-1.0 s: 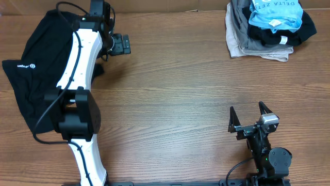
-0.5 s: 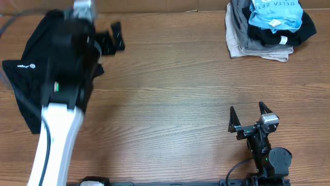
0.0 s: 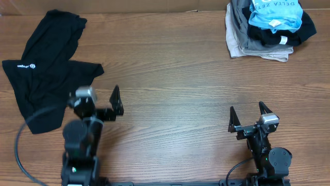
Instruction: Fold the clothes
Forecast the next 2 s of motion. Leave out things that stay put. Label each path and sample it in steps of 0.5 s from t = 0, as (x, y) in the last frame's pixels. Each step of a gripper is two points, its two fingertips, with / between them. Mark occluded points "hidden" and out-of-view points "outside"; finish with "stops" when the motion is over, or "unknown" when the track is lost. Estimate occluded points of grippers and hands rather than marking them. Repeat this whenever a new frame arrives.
robot's left gripper: (89, 89)/(116, 88) (91, 109)/(117, 108) stops

